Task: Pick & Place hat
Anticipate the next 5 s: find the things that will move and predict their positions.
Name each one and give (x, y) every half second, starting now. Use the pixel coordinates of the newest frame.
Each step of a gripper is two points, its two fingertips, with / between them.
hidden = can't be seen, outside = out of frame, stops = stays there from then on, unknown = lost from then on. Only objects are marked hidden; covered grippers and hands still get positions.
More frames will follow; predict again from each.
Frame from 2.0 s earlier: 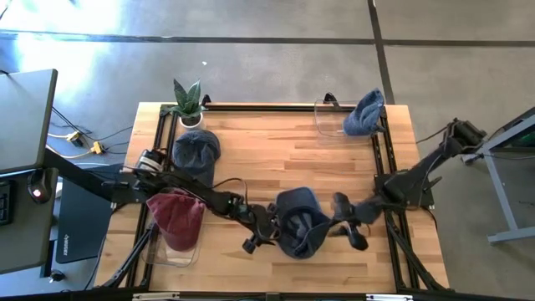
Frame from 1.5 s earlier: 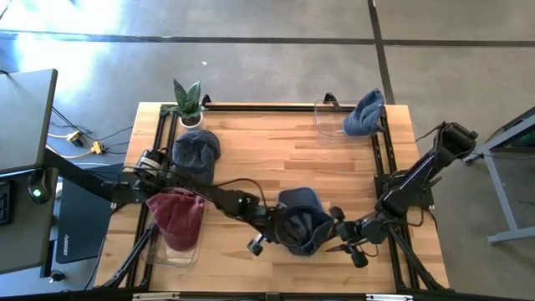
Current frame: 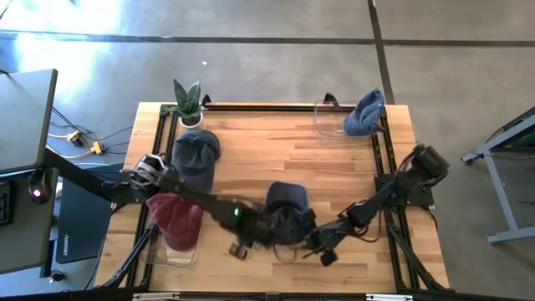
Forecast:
blue denim cap: (288, 213) (292, 211) (293, 211) (295, 210) (295, 206) (296, 202) stops
robot's left gripper: (259, 227)/(254, 236) (273, 217)/(271, 224) (264, 222)/(261, 227) (290, 220)/(289, 226) (283, 207)/(283, 213) (297, 210)/(297, 216) (294, 200)/(295, 207) (304, 218)/(303, 225) (294, 215)/(294, 220) (292, 214)/(292, 221) (275, 207)/(275, 213)
robot's right gripper: (300, 248)/(296, 240) (302, 238)/(302, 238) (309, 234)/(309, 233) (311, 239)/(309, 232) (320, 226)/(320, 219) (308, 218)/(308, 213) (315, 205)/(315, 204) (310, 218)/(310, 218) (320, 217)/(320, 217) (319, 219)/(319, 219) (303, 210)/(303, 210)

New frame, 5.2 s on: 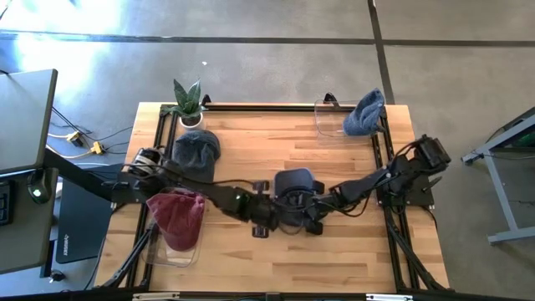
blue denim cap: (295, 197) (299, 198) (302, 196) (303, 194) (300, 197) (300, 205) (301, 207) (300, 200) (307, 171) (329, 126) (345, 106)
robot's left gripper: (272, 204)/(272, 210) (284, 228)/(281, 233) (292, 217)/(287, 225) (293, 207)/(289, 217) (289, 219)/(288, 220) (288, 228)/(288, 228) (288, 228)/(288, 228) (290, 220)/(289, 223) (260, 178)/(260, 186) (266, 187)/(268, 195) (270, 192)/(271, 201)
robot's right gripper: (304, 210)/(304, 210) (306, 209)/(306, 209) (306, 211)/(306, 211) (309, 216)/(309, 216) (309, 219)/(309, 219) (313, 221)/(313, 221) (318, 238)/(314, 228) (309, 224)/(309, 223) (316, 184)/(316, 183) (351, 113)/(352, 113) (345, 101)/(346, 100)

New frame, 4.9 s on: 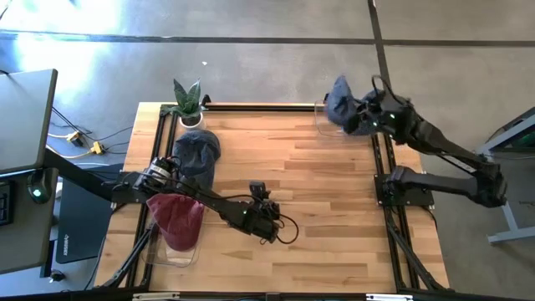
blue denim cap: (345, 104) (343, 115) (347, 116) (350, 117) (351, 116) stops
dark navy cap: (196, 160) (196, 160) (196, 160) (196, 160) (196, 160) (196, 160) (196, 160) (196, 160) (206, 163) (231, 171) (256, 179)
robot's left gripper: (270, 191)/(271, 200) (270, 194)/(271, 203) (271, 194)/(271, 203) (272, 195)/(273, 204) (272, 195)/(273, 204) (272, 195)/(273, 204) (268, 192)/(268, 201) (242, 186)/(244, 197) (201, 155)/(205, 160) (208, 163)/(208, 164) (254, 185)/(254, 185)
robot's right gripper: (349, 100)/(349, 100) (351, 103)/(352, 103) (360, 105)/(362, 104) (342, 103)/(350, 100) (348, 114)/(349, 114) (349, 108)/(349, 107) (319, 165)/(319, 164) (309, 199)/(309, 198) stops

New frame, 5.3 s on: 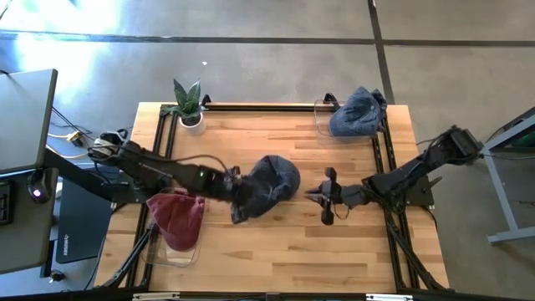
dark navy cap: (271, 184) (271, 183) (264, 185) (272, 192) (280, 200) (284, 201) (285, 194) (285, 194) (284, 194) (291, 204) (283, 193)
robot's left gripper: (253, 195)/(253, 195) (262, 199)/(262, 199) (256, 197)/(256, 197) (245, 190)/(245, 190) (250, 206)/(250, 207) (252, 209)/(252, 209) (261, 210)/(261, 210) (269, 217)/(269, 217) (287, 223)/(287, 223) (278, 206)/(278, 206) (271, 203)/(271, 203)
robot's right gripper: (304, 197)/(304, 193) (285, 180)/(290, 167) (280, 177)/(280, 176) (279, 157)/(279, 156) (296, 232)/(294, 227) (296, 248)/(288, 234) (278, 191)/(279, 187) (287, 201)/(287, 195) (309, 211)/(309, 198) (303, 231)/(303, 230) (302, 196)/(302, 196)

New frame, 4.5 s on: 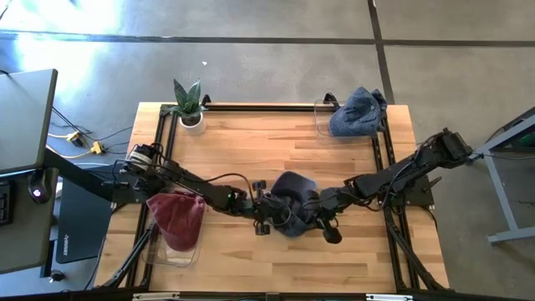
dark navy cap: (291, 204) (283, 193) (283, 191) (288, 200) (293, 201) (298, 198) (302, 196) (302, 197) (298, 202) (296, 199) (296, 191)
robot's left gripper: (278, 206)/(278, 206) (271, 203)/(271, 203) (257, 189)/(257, 189) (262, 171)/(262, 171) (276, 189)/(276, 189) (277, 191)/(277, 191) (277, 192)/(277, 192) (279, 193)/(279, 193) (279, 194)/(279, 194) (282, 200)/(282, 200) (280, 203)/(280, 203)
robot's right gripper: (303, 231)/(303, 230) (302, 196)/(302, 196) (301, 195)/(301, 195) (301, 204)/(301, 204) (302, 195)/(302, 194) (313, 199)/(314, 194) (296, 195)/(295, 185) (293, 194)/(292, 187) (288, 197)/(288, 196) (286, 194)/(286, 193) (284, 192)/(284, 187)

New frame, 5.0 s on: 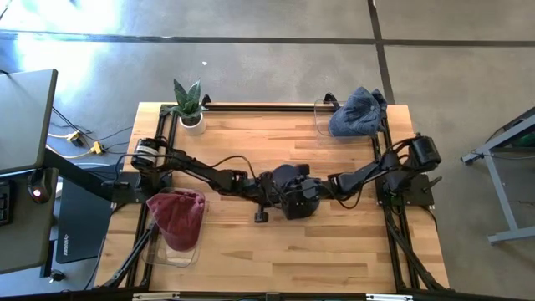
dark navy cap: (296, 191) (293, 192) (298, 191) (295, 192) (293, 193) (291, 194) (290, 195) (291, 203) (291, 213) (292, 222) (300, 198)
robot's left gripper: (280, 203)/(280, 203) (264, 189)/(264, 189) (272, 188)/(272, 188) (266, 184)/(266, 184) (284, 232)/(283, 234) (290, 208)/(284, 222) (284, 214)/(284, 215) (281, 210)/(281, 210) (273, 216)/(273, 216) (271, 235)/(271, 235) (283, 193)/(283, 193)
robot's right gripper: (284, 192)/(284, 187) (306, 212)/(302, 199) (303, 217)/(300, 209) (299, 216)/(298, 215) (294, 216)/(294, 216) (294, 217)/(293, 216) (297, 224)/(294, 216) (304, 221)/(304, 210) (303, 231)/(303, 230) (307, 236)/(306, 233) (313, 224)/(313, 215)

